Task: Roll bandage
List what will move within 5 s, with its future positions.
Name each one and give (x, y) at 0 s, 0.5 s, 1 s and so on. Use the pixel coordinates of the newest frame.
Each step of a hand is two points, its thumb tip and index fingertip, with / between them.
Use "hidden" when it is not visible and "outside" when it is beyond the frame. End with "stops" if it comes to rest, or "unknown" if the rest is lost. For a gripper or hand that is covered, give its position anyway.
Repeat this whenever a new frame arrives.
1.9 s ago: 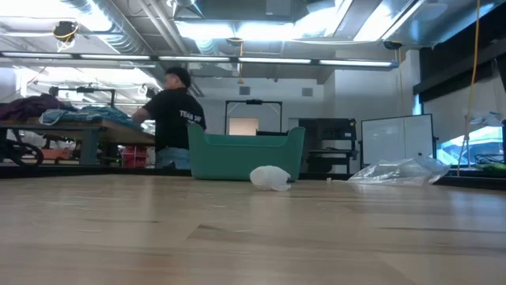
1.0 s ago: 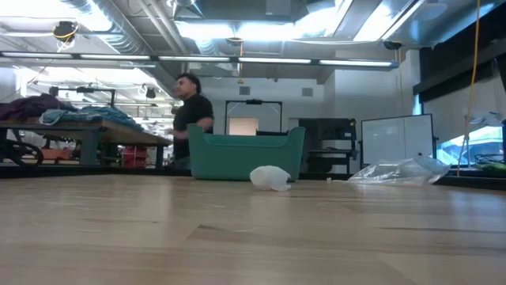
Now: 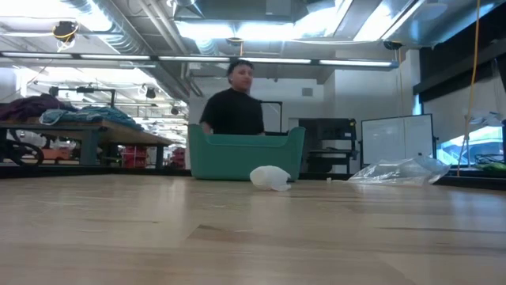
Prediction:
white paper sheet: hidden hidden hidden hidden hidden (431, 132) (421, 138) (401, 146) (374, 157) (373, 159) (378, 158)
hand on the left: outside outside outside (408, 156)/(409, 162) (432, 149)/(431, 155) (445, 139)/(444, 146) (434, 149)/(432, 155) (408, 157)/(406, 163) (373, 165)/(370, 170) (371, 164)/(368, 170) (377, 162)/(374, 168)
hand on the right: outside outside outside outside outside (440, 156)/(445, 159) outside outside (416, 158)/(421, 160) stops

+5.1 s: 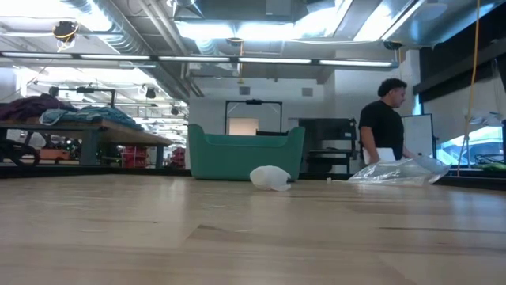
white paper sheet: (379, 158) (382, 145) (365, 133) hidden hidden hidden hidden hidden hidden hidden (209, 129)
clear plastic bag: (427, 165) (410, 155) (386, 136) (327, 138) (300, 152) (247, 135) (208, 136) (172, 139) (172, 159) (180, 157) hidden
hand on the left: (379, 162)/(376, 167) (390, 148)/(391, 154) (370, 129)/(370, 134) (316, 139)/(312, 146) (285, 134)/(281, 136) outside outside outside outside outside (198, 138)/(196, 144)
hand on the right: (414, 158)/(420, 160) (422, 153)/(428, 155) (404, 140)/(403, 147) (334, 124)/(331, 129) (294, 134)/(290, 138) (239, 117)/(236, 121) (197, 119)/(194, 123) (160, 122)/(157, 126) (168, 147)/(166, 153) (176, 154)/(174, 160) outside

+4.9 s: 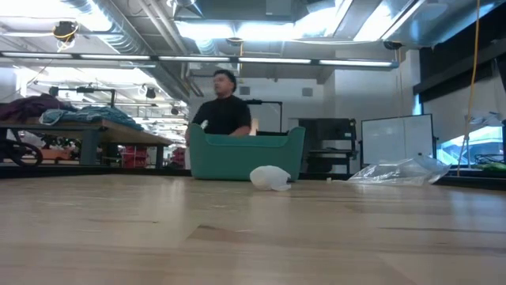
white paper sheet: (202, 129) (236, 129) (259, 127) (282, 103) (306, 99) (332, 164) hidden hidden hidden hidden hidden
hand on the left: (191, 139)/(188, 146) (226, 133)/(227, 138) (245, 134)/(248, 139) (275, 116)/(274, 120) (302, 114)/(298, 117) (320, 164)/(314, 170) (341, 164)/(337, 170) (363, 165)/(359, 171) outside outside outside
hand on the right: outside outside (304, 165)/(308, 172) (346, 164)/(351, 170) (374, 162)/(378, 169) (363, 162)/(361, 170) (420, 166)/(423, 174) (478, 170)/(485, 179) outside outside outside

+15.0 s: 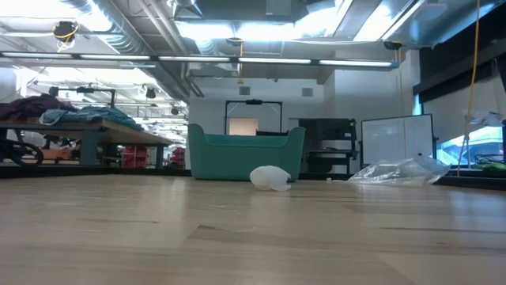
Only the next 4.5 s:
white paper sheet: hidden hidden hidden hidden hidden hidden (453, 144) (391, 138) hidden hidden
hand on the right: outside outside outside outside outside outside (435, 130)/(433, 137) (377, 135)/(375, 142) (322, 138)/(321, 145) (267, 131)/(266, 137)

